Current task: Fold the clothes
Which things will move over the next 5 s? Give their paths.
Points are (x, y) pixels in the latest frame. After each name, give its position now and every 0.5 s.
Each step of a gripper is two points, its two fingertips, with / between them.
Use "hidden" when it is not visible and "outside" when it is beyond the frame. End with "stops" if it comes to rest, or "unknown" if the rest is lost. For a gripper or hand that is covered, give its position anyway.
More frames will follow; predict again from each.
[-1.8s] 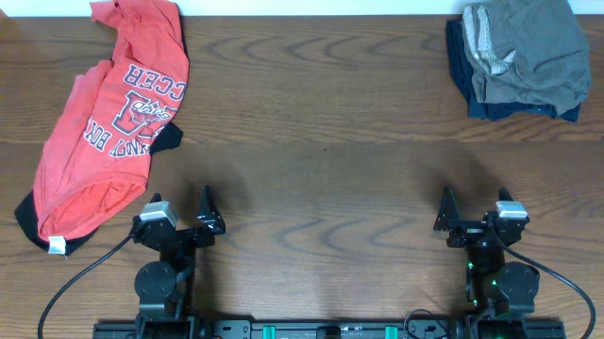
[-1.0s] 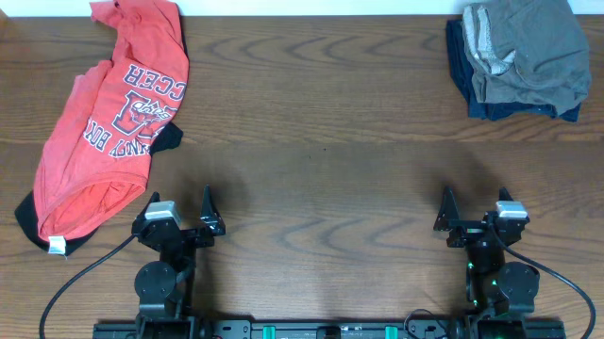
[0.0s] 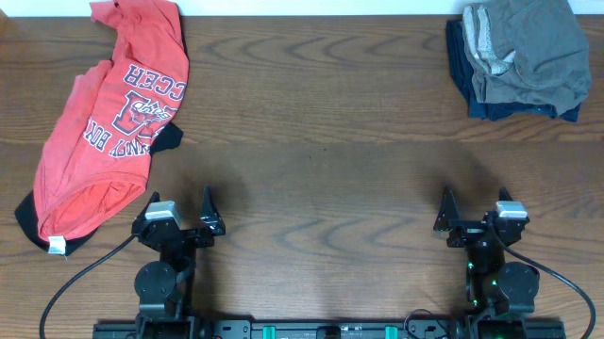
robot's left gripper: (160, 193)/(208, 188) (160, 193)/(208, 188) (160, 193)/(208, 187) (157, 192)/(206, 187) (139, 155)/(196, 150) (111, 109)/(164, 99) (45, 146)/(89, 119) (20, 210)/(55, 176) (42, 227)/(69, 203) (49, 220)/(62, 209) (47, 219)/(63, 203)
robot's right gripper: (447, 187)/(499, 188) (447, 187)/(499, 188) (450, 184)/(502, 185) (447, 181)/(502, 175) (447, 139)/(505, 125) (410, 93)/(455, 83) (397, 97)/(436, 88) (388, 101)/(419, 94) stops

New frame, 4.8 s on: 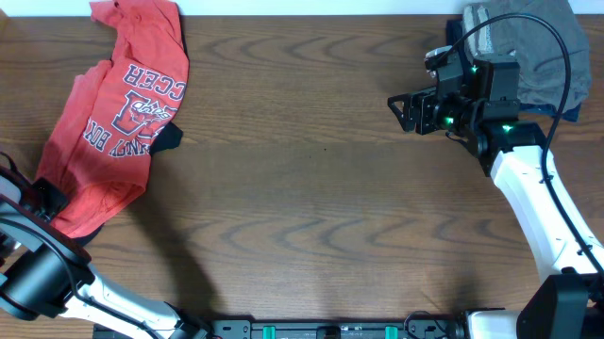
red printed T-shirt: (115, 122) (115, 122) (116, 121) (122, 108) (157, 78) (241, 55) (269, 81) (269, 81) (270, 81) (272, 82) (298, 82)
robot's left gripper: (47, 221)/(63, 206) (48, 216)/(60, 204) (54, 207)/(55, 206) (39, 152)/(40, 151) (149, 59)/(150, 59) outside outside outside outside outside outside
robot's right gripper: (389, 100)/(416, 93) (389, 100)/(416, 93) (390, 100)/(415, 93) (391, 100)/(414, 93) (391, 100)/(413, 94) (392, 94)/(418, 84) (369, 103)/(397, 85) (320, 126)/(343, 105) (318, 113)/(342, 95) (325, 96)/(325, 96) (403, 69)/(403, 69)

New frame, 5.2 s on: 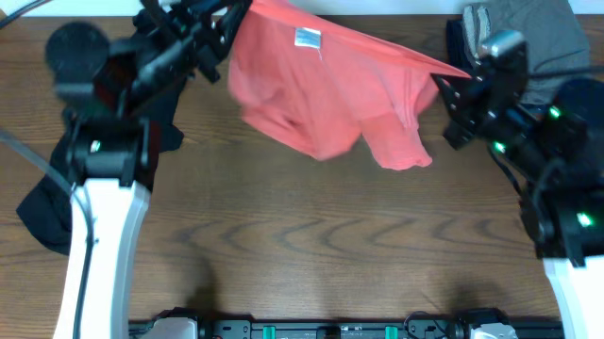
red printed T-shirt: (332, 89) (340, 137) (423, 179) (430, 169) (430, 164) (413, 111) (405, 114) (401, 116) stops
robot's left gripper: outside (195, 61)/(196, 63) (96, 29)/(98, 29) (201, 56)/(202, 57) (265, 74)/(266, 74) (250, 58)/(251, 58) (246, 83)/(246, 83) (299, 121)/(300, 122) (361, 154)/(362, 155) (372, 176)/(373, 177) (365, 174)/(366, 175)
robot's right gripper: (438, 72)/(438, 72) (457, 97)/(457, 97) (460, 77)/(460, 77) (434, 68)/(434, 68) (436, 46)/(436, 46) outside outside (461, 5)/(461, 5) (495, 28)/(495, 28) (489, 35)/(489, 35) (488, 35)/(488, 35)

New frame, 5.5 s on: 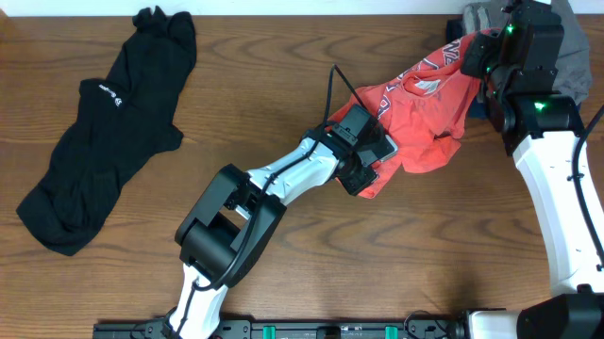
red printed T-shirt: (404, 119) (405, 117) (403, 117) (401, 118) (401, 118) (401, 118) (401, 118) (395, 111) (388, 105) (361, 100) (332, 101)
robot's left gripper: (360, 169)/(371, 184) (352, 162)/(364, 177) (344, 153)/(355, 167) (341, 146)/(353, 160) (337, 140)/(352, 157) (336, 148)/(350, 164) (341, 152)/(347, 160) (334, 147)/(334, 147) (300, 76)/(301, 77) (294, 40)/(295, 40) (278, 16)/(279, 17)
robot's right gripper: (486, 36)/(489, 37) (485, 36)/(490, 37) (481, 38)/(489, 40) (472, 49)/(492, 54) (469, 52)/(493, 58) (469, 53)/(493, 59) (469, 53)/(493, 59) (468, 54)/(493, 60) (454, 56)/(479, 61) (413, 76)/(438, 77) (358, 99)/(385, 92)

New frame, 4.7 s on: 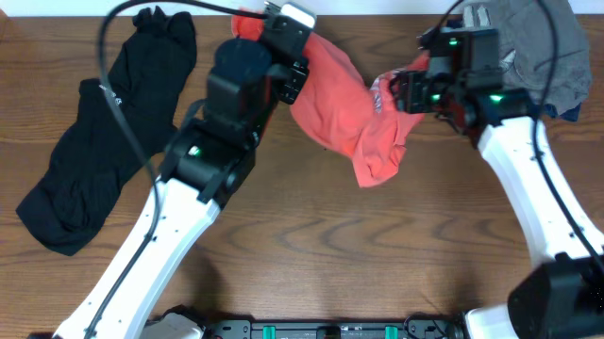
red printed T-shirt: (347, 98) (322, 103) (309, 104) (313, 102) (429, 122) (412, 122) (370, 130) (364, 133) (370, 134) stops
robot's left gripper: (284, 25)/(285, 25) (273, 15)/(274, 15) (268, 14)/(270, 14) (255, 40)/(257, 41) (237, 71)/(243, 74) (251, 89)/(253, 90) (227, 91)/(228, 92) (254, 107)/(255, 108) (303, 154)/(307, 155) (285, 165)/(308, 170) (272, 166)/(310, 166)
robot's right gripper: (383, 88)/(410, 86) (346, 106)/(369, 95) (306, 128)/(326, 104) (369, 72)/(369, 72) (419, 58)/(419, 58) (377, 56)/(377, 56) (308, 86)/(311, 85) (307, 81)/(331, 76) (372, 80)/(400, 81) stops

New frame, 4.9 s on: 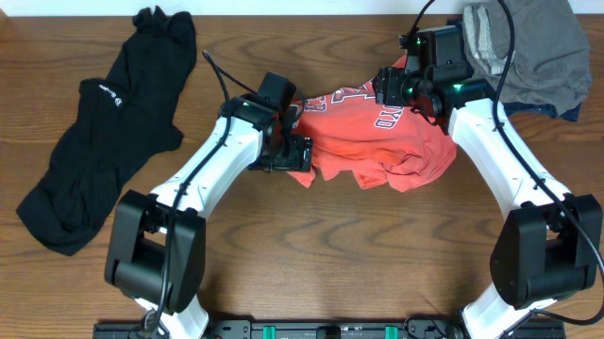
red printed T-shirt: (372, 134) (372, 134) (361, 125) (350, 116) (340, 107) (327, 103) (300, 103) (267, 111) (259, 112) (254, 105) (264, 79)
robot's left gripper: (273, 163)/(309, 165) (277, 166)/(311, 161) (293, 166)/(294, 166) (257, 110)/(258, 110) (235, 26)/(237, 27) (229, 10)/(230, 10) outside outside outside outside outside
robot's right gripper: (374, 83)/(403, 84) (374, 83)/(403, 85) (375, 83)/(404, 85) (367, 89)/(394, 87) (350, 92)/(372, 85) (320, 104)/(343, 89) (310, 123)/(333, 107) (278, 138)/(299, 121) (249, 144)/(274, 128) (275, 134)/(275, 134) (387, 74)/(387, 74)

